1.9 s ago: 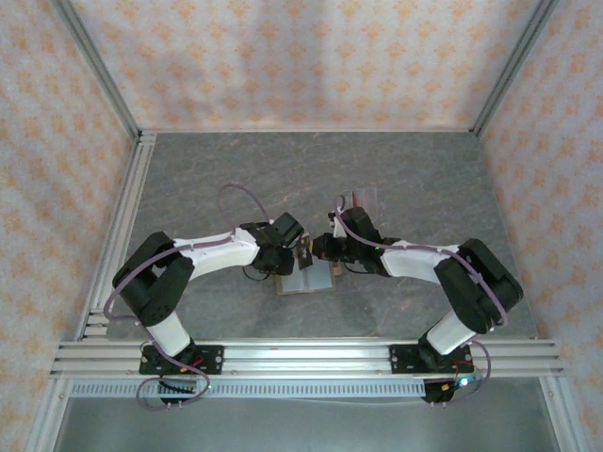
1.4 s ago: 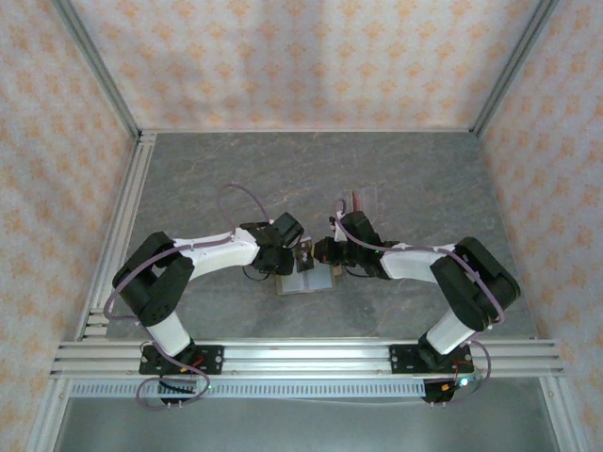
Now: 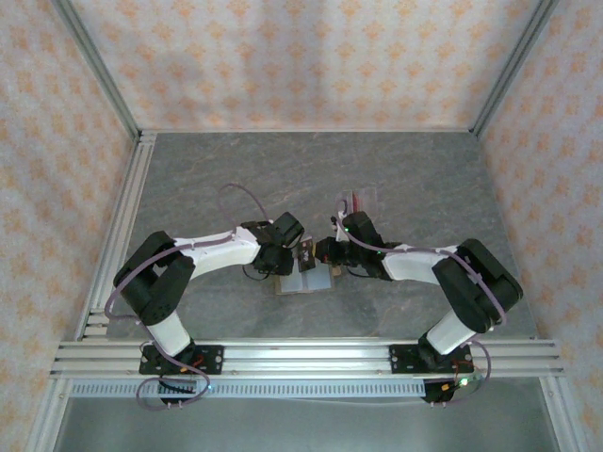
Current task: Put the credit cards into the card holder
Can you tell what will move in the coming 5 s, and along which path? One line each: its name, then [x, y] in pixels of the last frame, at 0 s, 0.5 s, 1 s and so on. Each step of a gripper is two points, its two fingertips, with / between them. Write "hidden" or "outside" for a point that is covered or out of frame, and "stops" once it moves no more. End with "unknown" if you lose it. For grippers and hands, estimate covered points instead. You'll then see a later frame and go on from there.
black credit card: [305, 255] [306, 258] [306, 261] [304, 264] stops
pink credit card: [306, 251] [306, 254] [306, 257] [305, 260] stops
robot's right gripper: [314, 251]/[314, 251] [315, 254]/[315, 254] [316, 257]/[316, 257] [313, 259]/[313, 259] [311, 260]/[311, 260] [306, 261]/[307, 261] [307, 264]/[309, 265] [306, 263]/[311, 264] [306, 261]/[308, 261] stops

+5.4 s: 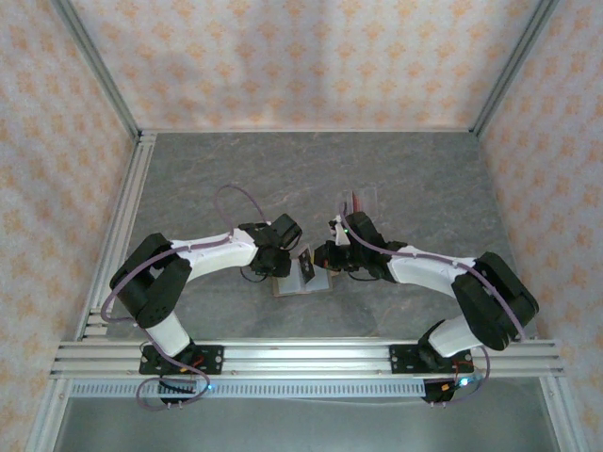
black credit card: [306, 266] [304, 272] [302, 274] [301, 274] [301, 274] [300, 273] [296, 273] [299, 273] stops
pink credit card: [307, 261] [304, 265] [300, 263] [297, 258] [295, 255] [293, 253] [295, 250] [302, 247] [322, 235] [349, 217] [366, 206]
robot's right gripper: [313, 259]/[313, 259] [310, 267]/[311, 267] [306, 261]/[310, 262] [299, 257]/[303, 258] [296, 253]/[299, 254] [295, 251]/[297, 252] [296, 246]/[296, 246] [302, 247]/[302, 247] [324, 219]/[324, 219] [363, 189]/[363, 189] [374, 195]/[374, 195]

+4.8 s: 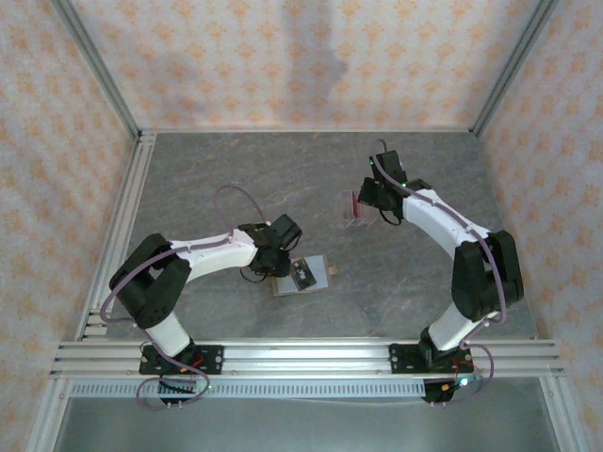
robot's left gripper: [272, 268]/[280, 269] [272, 268]/[280, 269] [272, 268]/[280, 269] [270, 266]/[278, 267] [289, 252]/[296, 253] [286, 268]/[291, 269] [286, 268]/[291, 269] [284, 266]/[289, 267] stops
robot's right gripper: [372, 194]/[372, 194] [376, 197]/[376, 197] [373, 200]/[374, 200] [370, 195]/[381, 197] [344, 222]/[354, 223] [327, 251]/[337, 252] [310, 261]/[320, 263] stops

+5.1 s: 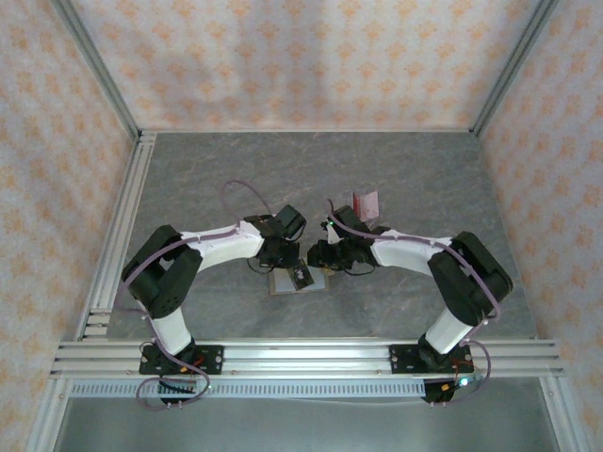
black credit card: [300, 274] [300, 273] [301, 273] [300, 272] [300, 272] [304, 269] [304, 268] [303, 268] [300, 264] [298, 260] [298, 260]
robot's left gripper: [286, 263]/[287, 263] [288, 262]/[288, 262] [288, 262]/[288, 262] [288, 262]/[288, 262] [287, 260]/[287, 260] [276, 262]/[281, 262] [273, 267]/[278, 267] [272, 269]/[278, 269] stops
robot's right gripper: [309, 262]/[317, 263] [304, 267]/[312, 268] [302, 269]/[312, 270] [297, 270]/[304, 270] [301, 269]/[303, 269] [305, 265]/[308, 265] [309, 262]/[309, 262] [305, 260]/[305, 260] [304, 257]/[304, 257] stops

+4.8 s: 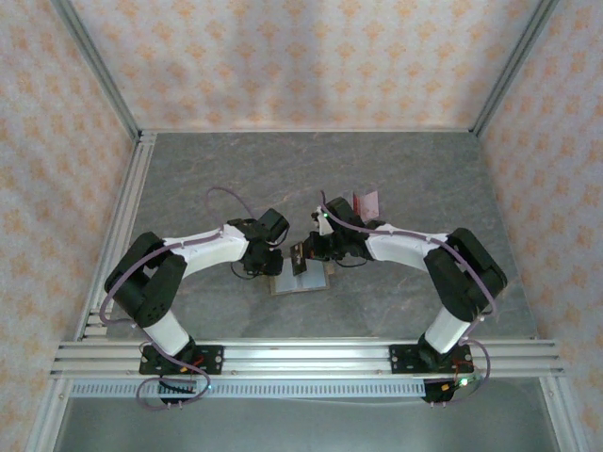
black credit card: [298, 259] [297, 261] [297, 264] [297, 270] [297, 276] [294, 275] [290, 274] stops
robot's right gripper: [303, 253]/[303, 253] [302, 255]/[302, 255] [303, 260]/[303, 260] [304, 268]/[304, 268] [305, 273]/[305, 273] [301, 272]/[301, 272] [298, 272]/[298, 272] [293, 272]/[293, 272] [298, 267]/[305, 267] [308, 258]/[319, 257] [311, 260]/[321, 258]

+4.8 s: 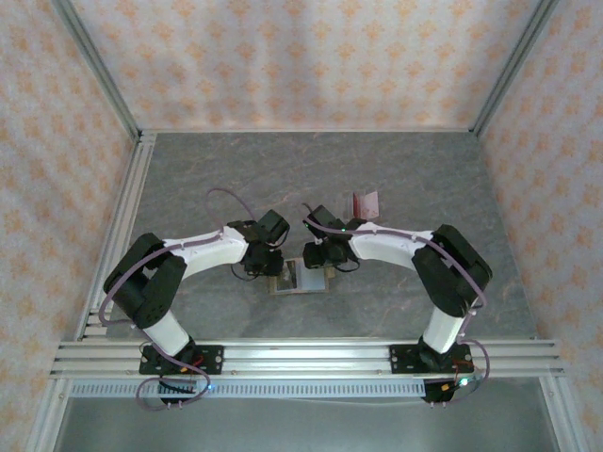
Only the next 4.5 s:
robot's left gripper: [270, 271]/[275, 271] [270, 271]/[275, 271] [270, 271]/[275, 271] [270, 271]/[275, 271] [270, 271]/[275, 271] [270, 272]/[276, 272] [262, 275]/[270, 274] [242, 269]/[252, 267] [233, 265]/[252, 260] [252, 269]/[272, 268]
robot's right gripper: [310, 261]/[321, 259] [310, 261]/[320, 259] [309, 263]/[319, 260] [306, 265]/[308, 264] [307, 264]/[307, 264] [294, 259]/[294, 259] [281, 260]/[283, 260] [270, 261]/[277, 261] [275, 241]/[286, 243] [359, 198]/[371, 203]

